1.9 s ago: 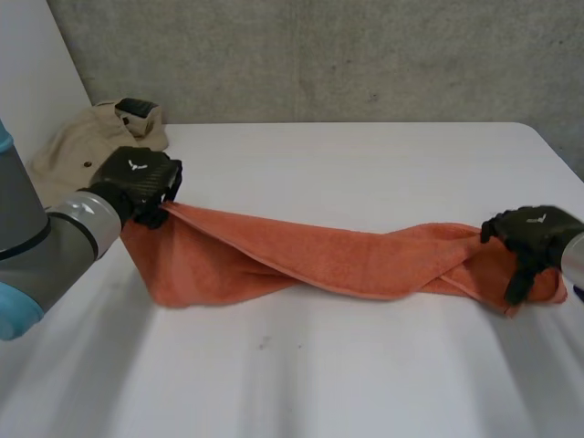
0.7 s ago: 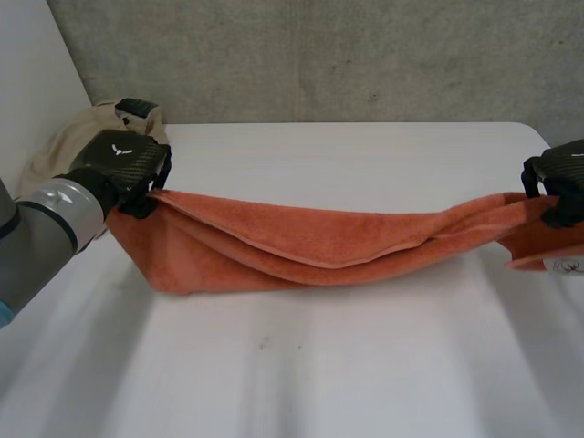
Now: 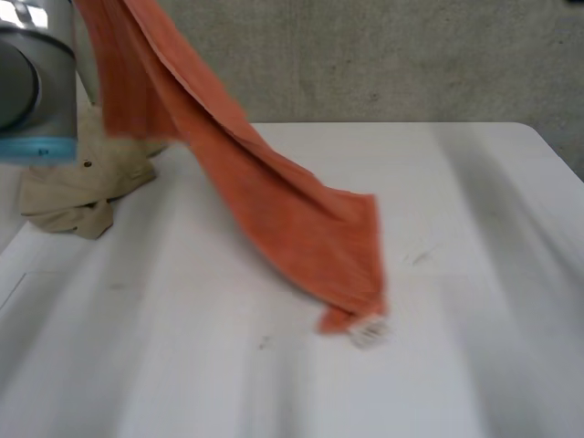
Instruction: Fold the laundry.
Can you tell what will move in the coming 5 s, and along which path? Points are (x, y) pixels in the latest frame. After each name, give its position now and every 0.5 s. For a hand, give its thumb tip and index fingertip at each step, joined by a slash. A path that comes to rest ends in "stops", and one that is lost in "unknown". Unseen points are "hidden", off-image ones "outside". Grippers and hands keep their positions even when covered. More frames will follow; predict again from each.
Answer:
orange towel: (246, 173) (187, 181) (193, 159) (200, 137) (293, 185) (310, 213) (327, 242) (310, 238) (313, 217) (344, 254) (333, 245)
left black-gloved robot hand: outside (100, 32)/(108, 7) outside outside (87, 115)/(95, 85) (127, 152)/(136, 127) (167, 189)/(177, 168) (153, 173)/(164, 147) (134, 146)/(146, 118) (155, 199)/(166, 178) (158, 232)/(171, 213)
right black-gloved robot hand: outside (422, 199)/(399, 124) (382, 181)/(362, 129) (342, 162)/(326, 133) (454, 168)/(430, 147) (463, 203)/(442, 165) (473, 238)/(454, 183) (441, 248)/(427, 201) (464, 178)/(451, 155) (491, 234)/(466, 218) (477, 251)/(452, 233)

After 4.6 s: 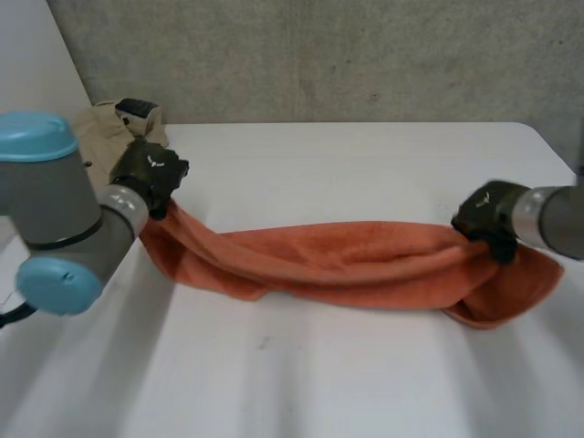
orange towel: (351, 265) (329, 240) (306, 215) (312, 287) (320, 260) (327, 251) (341, 253) (355, 255) (385, 264) (345, 267) (315, 266)
left black-gloved robot hand: (161, 214)/(172, 195) (157, 237)/(171, 218) (154, 261)/(169, 240) (117, 349)/(146, 321) (152, 239)/(168, 213) (164, 216)/(182, 169) (147, 235)/(168, 177) (131, 255)/(154, 185) (145, 253)/(168, 174) (196, 252)/(226, 173) (215, 245)/(246, 162)
right black-gloved robot hand: (495, 253)/(468, 237) (472, 251)/(448, 232) (448, 249)/(427, 226) (517, 327)/(482, 305) (474, 222)/(456, 197) (469, 187)/(453, 151) (514, 220)/(497, 187) (559, 252)/(542, 224) outside outside (356, 290)/(328, 235)

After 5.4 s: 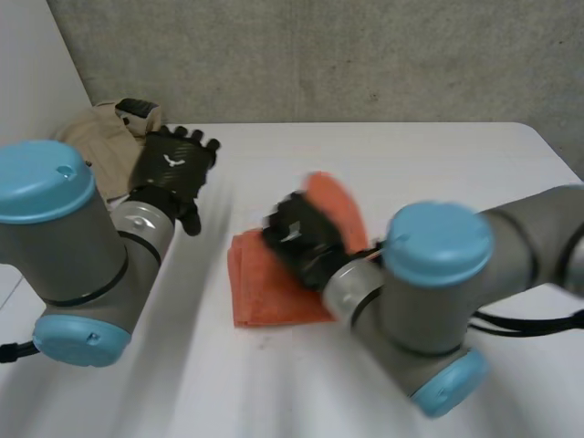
orange towel: (301, 260) (288, 273) (288, 276) (288, 276) (276, 274) (293, 261) (464, 206) (538, 199) (547, 204) stops
left black-gloved robot hand: (193, 231)/(216, 143) (248, 255)/(272, 169) (235, 312)/(253, 235) (248, 232)/(287, 133) (250, 244)/(290, 148) (254, 245)/(295, 148) (271, 253)/(318, 154) (289, 260)/(335, 163) (288, 256)/(335, 158) (246, 228)/(285, 129) (113, 170)/(123, 98)
right black-gloved robot hand: (297, 269)/(271, 243) (322, 276)/(289, 200) (337, 312)/(308, 245) (369, 322)/(357, 246) (314, 327)/(308, 255) (337, 263)/(328, 221) (508, 203)/(507, 168) outside outside outside (435, 209)/(404, 134)

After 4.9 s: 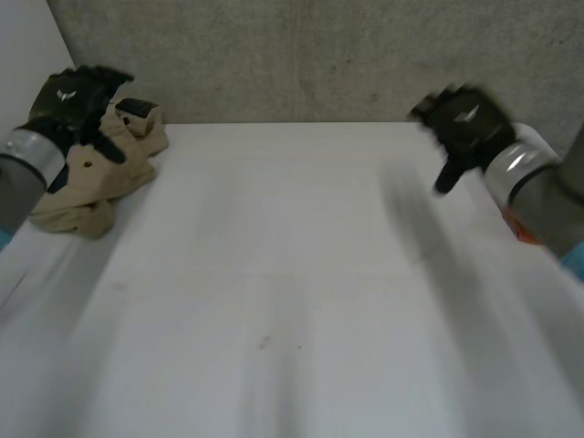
khaki shorts: (93, 168) (93, 168) (197, 247) (258, 295) (257, 295) (284, 298) (326, 308) (299, 320) (298, 320) (290, 298) (285, 285)
left black-gloved robot hand: (121, 160)/(131, 78) (78, 214)/(89, 179) (187, 283)/(232, 216) (215, 318)/(261, 233) (162, 300)/(177, 239) (184, 259)/(194, 232) (216, 212)/(225, 176) (224, 253)/(242, 182) (272, 333)/(294, 262) (222, 257)/(229, 188) (207, 228)/(210, 155)
right black-gloved robot hand: (441, 188)/(412, 113) (411, 295)/(370, 217) (426, 284)/(388, 205) (418, 309)/(374, 230) (392, 334)/(346, 273) (412, 248)/(381, 210) (441, 152)/(416, 122) (380, 218)/(367, 191) (385, 237)/(373, 207) (359, 215)/(342, 166) (355, 216)/(332, 153)

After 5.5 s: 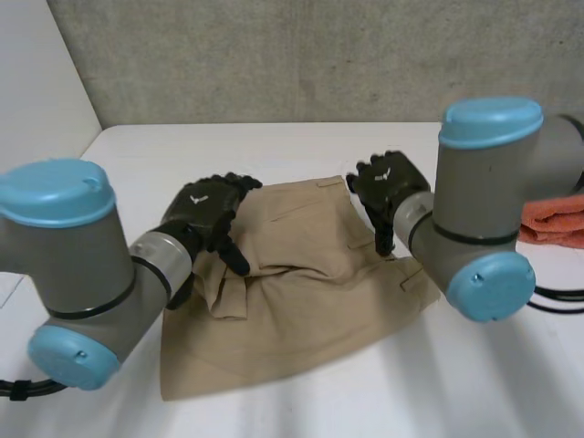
khaki shorts: (285, 285) (274, 280) (264, 276) (262, 270) (262, 261) (271, 263) (288, 284) (299, 298) (301, 299) (301, 299) (298, 270)
left black-gloved robot hand: (244, 270)/(260, 185) (174, 221)/(183, 150) (174, 275)/(191, 206) (186, 378)/(212, 318) (182, 368)/(208, 302) (177, 287)/(198, 238) (184, 248)/(202, 217) (194, 298)/(218, 240) (203, 308)/(224, 257) (212, 310)/(228, 274) (201, 262)/(214, 232)
right black-gloved robot hand: (383, 251)/(350, 181) (400, 289)/(364, 220) (410, 306)/(368, 246) (414, 308)/(369, 264) (413, 284)/(377, 253) (443, 251)/(412, 225) (452, 249)/(430, 228) (433, 294)/(407, 265) (432, 309)/(405, 276) (433, 318)/(409, 284) (457, 255)/(434, 226)

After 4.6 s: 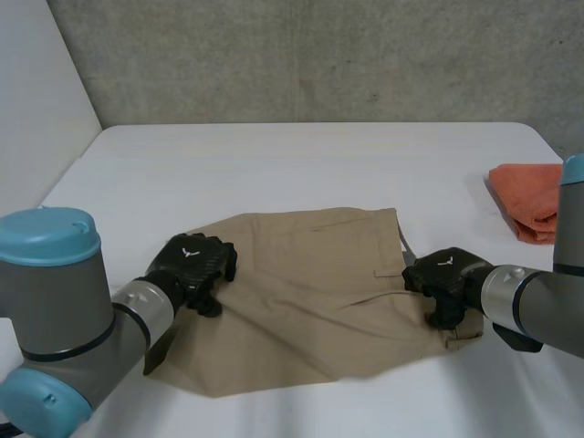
khaki shorts: (301, 299) (297, 263) (304, 277) (295, 111) (283, 175) (308, 287) (301, 333) (301, 333) (301, 333) (299, 333) (296, 336)
left black-gloved robot hand: (214, 310)/(229, 277) (198, 249)/(210, 220) (195, 252)/(206, 229) outside (203, 183)/(217, 159) (181, 367)/(202, 340) (167, 308)/(197, 249) (197, 290)/(217, 252) (212, 288)/(232, 254) (201, 283)/(219, 257) (168, 293)/(184, 271)
right black-gloved robot hand: (433, 320)/(410, 286) (463, 239)/(440, 211) (463, 241)/(438, 217) outside (402, 182)/(385, 153) (459, 361)/(418, 328) (471, 394)/(418, 352) (467, 400)/(414, 357) (464, 405)/(412, 362) stops

